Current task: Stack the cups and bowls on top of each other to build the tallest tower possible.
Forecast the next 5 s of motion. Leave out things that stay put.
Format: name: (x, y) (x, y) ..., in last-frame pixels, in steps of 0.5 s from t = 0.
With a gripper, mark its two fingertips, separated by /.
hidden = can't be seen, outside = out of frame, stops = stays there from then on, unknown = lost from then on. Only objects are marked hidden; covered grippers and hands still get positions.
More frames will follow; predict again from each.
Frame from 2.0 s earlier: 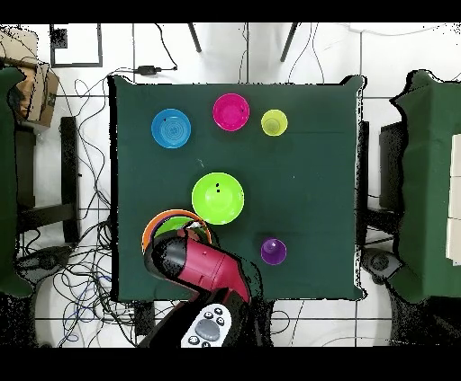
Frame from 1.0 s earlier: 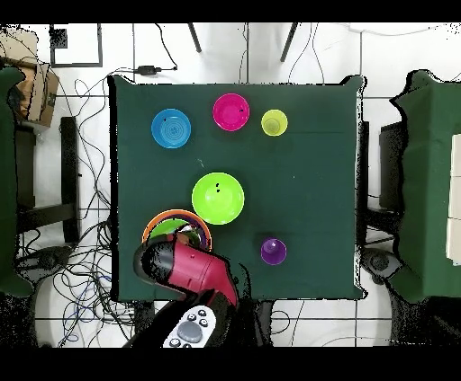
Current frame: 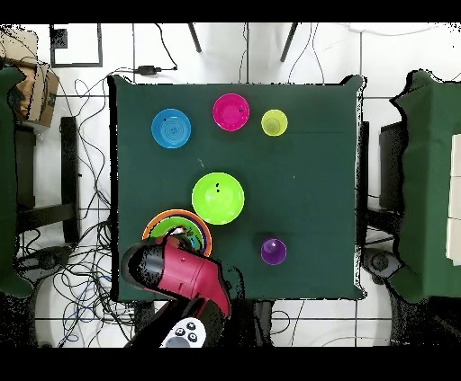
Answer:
light blue small bowl: (181, 244) (181, 244) (180, 243) (180, 242) (184, 241) (193, 240) (188, 238) (180, 239) (176, 237) (176, 232) (176, 231)
lime green bowl: (176, 243) (176, 243) (176, 243) (177, 243) (178, 241) (187, 238) (181, 236) (174, 235) (171, 233) stops
gripper: (196, 234)/(203, 247) (196, 233)/(203, 246) (193, 233)/(200, 246) (196, 239)/(203, 251) (200, 244)/(207, 256) (203, 250)/(205, 253) (202, 247)/(205, 250) (194, 248)/(194, 249) (187, 248)/(188, 248) (188, 244)/(188, 244) (187, 240)/(189, 244)

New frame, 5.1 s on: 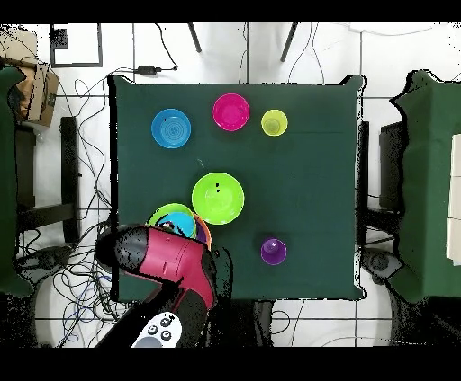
light blue small bowl: (176, 231) hidden (186, 241) hidden (171, 240) stops
lime green bowl: (172, 231) (188, 248) (183, 242) (175, 238) stops
gripper: (186, 240)/(189, 244) (191, 232)/(198, 246) (204, 226)/(210, 240) (204, 227)/(210, 241) (185, 235)/(193, 248) (167, 253)/(176, 267) (179, 255)/(188, 269) (197, 248)/(205, 261) (199, 242)/(207, 255) (199, 236)/(207, 248) (198, 229)/(206, 241)

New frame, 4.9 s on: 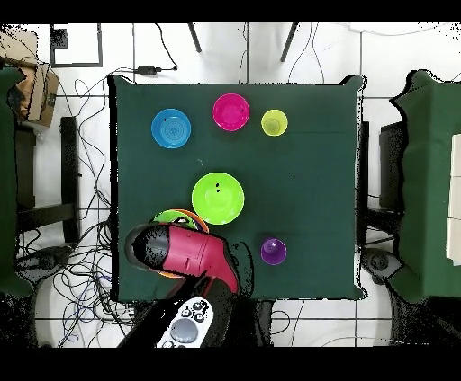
gripper: (199, 230)/(207, 242) (195, 222)/(203, 234) (182, 219)/(191, 231) (174, 220)/(184, 231) (180, 221)/(189, 232) (182, 228)/(190, 240) (177, 238)/(186, 250) (178, 249)/(183, 255) (180, 253)/(180, 253) (180, 253)/(180, 253) (173, 261)/(173, 261)

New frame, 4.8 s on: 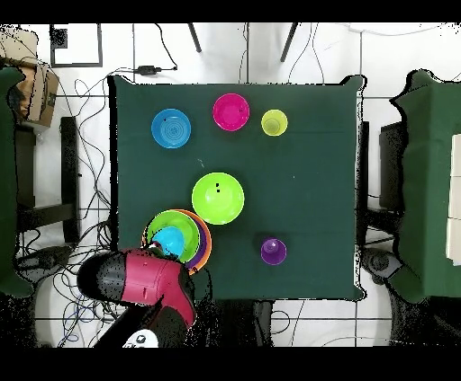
light blue small bowl: (167, 244) (155, 247) (154, 230) (179, 215) (182, 208) (169, 205) (162, 204) (171, 206) (175, 212) (177, 222) (178, 233)
gripper: (178, 257)/(178, 257) (165, 259)/(165, 259) (167, 243)/(167, 243) (193, 227)/(193, 227) (190, 219)/(190, 219) (173, 217)/(173, 217) (172, 216)/(172, 216) (182, 219)/(182, 219) (187, 225)/(187, 225) (191, 232)/(191, 232) (193, 235)/(198, 244)

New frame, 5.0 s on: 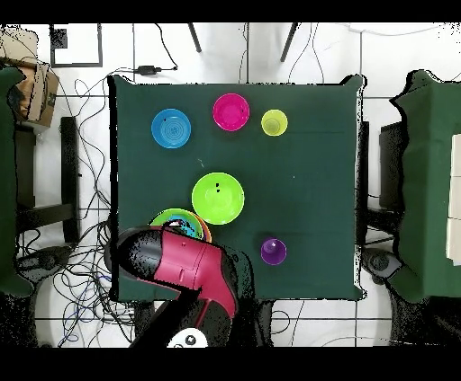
gripper: (193, 235)/(198, 244) (191, 231)/(199, 245) (192, 231)/(199, 245) (190, 222)/(199, 236) (191, 217)/(200, 230) (195, 216)/(204, 229) (197, 216)/(205, 228) (197, 216)/(204, 228) (196, 216)/(204, 228) (195, 217)/(203, 229) (193, 211)/(201, 223)

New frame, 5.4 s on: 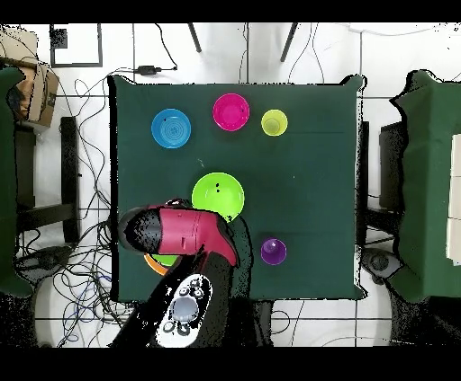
light blue small bowl: hidden hidden (177, 232) (173, 236) (163, 249) (149, 250) (138, 247) hidden (143, 238) (139, 240) (133, 242)
lime green bowl: (172, 237) (172, 237) (172, 237) (169, 238) (160, 250) (146, 251) (135, 245) hidden (140, 239) (136, 240) (131, 243)
purple bowl: (178, 244) (178, 244) (178, 244) (178, 244) (172, 241) (161, 238) (154, 236) stops
large orange bowl: (176, 242) (176, 242) (176, 242) (176, 242) (171, 241) (160, 238) (153, 237) stops
gripper: (196, 210)/(206, 221) (196, 216)/(208, 226) (191, 235)/(205, 236) (183, 246)/(196, 242) (169, 254)/(181, 247) (160, 255)/(172, 248) (142, 253)/(155, 246) (126, 255)/(142, 248) (118, 261)/(134, 253) (112, 262)/(128, 254) (103, 261)/(119, 252)

